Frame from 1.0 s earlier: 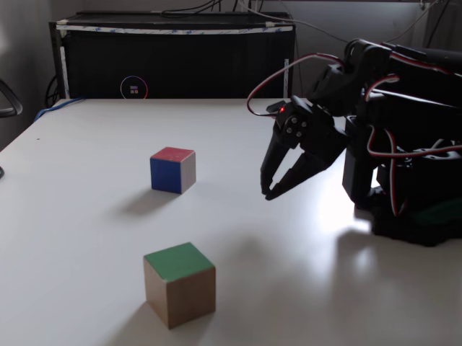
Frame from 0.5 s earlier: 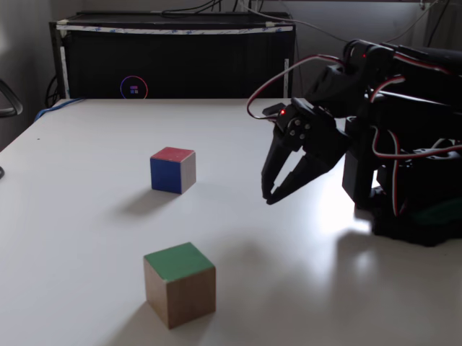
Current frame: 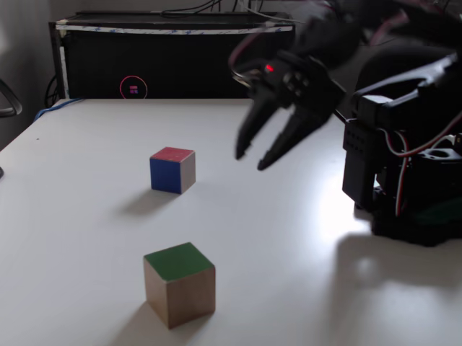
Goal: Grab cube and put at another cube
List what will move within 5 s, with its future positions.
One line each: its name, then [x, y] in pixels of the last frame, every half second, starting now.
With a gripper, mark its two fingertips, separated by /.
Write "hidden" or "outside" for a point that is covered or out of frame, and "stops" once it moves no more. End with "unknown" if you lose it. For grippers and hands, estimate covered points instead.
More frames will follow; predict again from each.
wooden cube with green top: [180, 284] [180, 284] [180, 284] [180, 284] [180, 284] [180, 284] [179, 278] [165, 153] [173, 94] [184, 101] [181, 118]
gripper: [259, 172]/[243, 164] [254, 149]/[195, 130] [241, 183]/[160, 189] [231, 219]/[145, 242] [230, 255]/[146, 287] [218, 281]/[140, 315] [201, 287]/[158, 302] [178, 175]/[134, 173] [187, 101]/[154, 93] [202, 114]/[173, 110] [200, 130]/[170, 128]

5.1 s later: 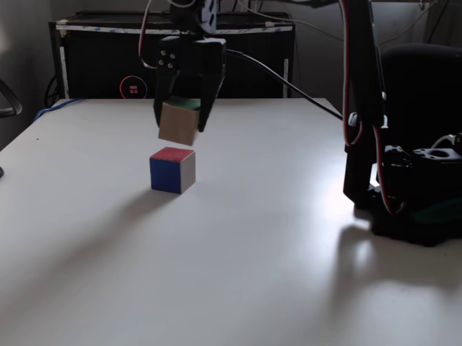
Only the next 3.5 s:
wooden cube with green top: [180, 121] [173, 134] [174, 136] stops
gripper: [198, 134]/[168, 132] [187, 147]/[158, 146] [190, 144]/[158, 144] [194, 125]/[151, 122] [269, 28]/[252, 3] [256, 155]/[255, 155] [269, 201]/[269, 200] [269, 201]/[267, 199]

